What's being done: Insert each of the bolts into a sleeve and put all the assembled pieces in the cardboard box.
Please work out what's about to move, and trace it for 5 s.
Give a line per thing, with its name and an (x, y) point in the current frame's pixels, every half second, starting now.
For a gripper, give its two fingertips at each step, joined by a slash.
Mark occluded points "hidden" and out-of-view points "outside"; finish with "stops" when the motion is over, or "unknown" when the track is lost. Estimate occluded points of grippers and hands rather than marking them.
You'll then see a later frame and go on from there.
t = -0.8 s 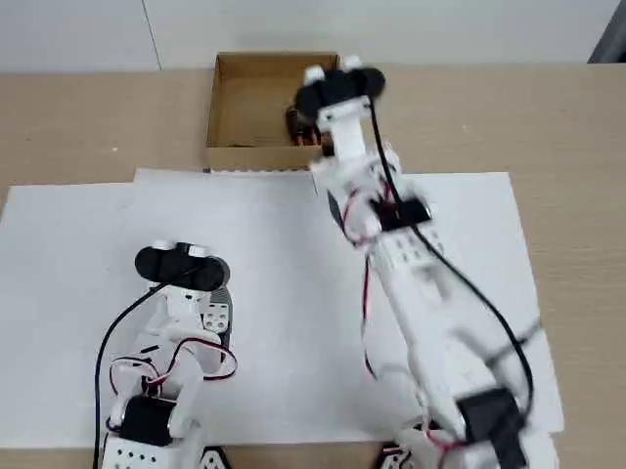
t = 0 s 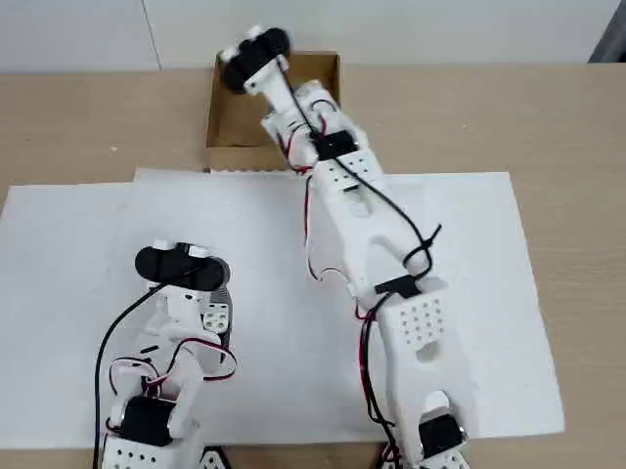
right gripper: (283, 111)/(296, 104) (275, 114)/(289, 106) (269, 116)/(288, 103) (279, 93)/(299, 80) (312, 66)/(335, 57) (405, 36)/(436, 31) (459, 101)/(489, 100) (465, 198)/(488, 198) (443, 266)/(460, 266) (431, 293)/(445, 293) (428, 297)/(442, 297)

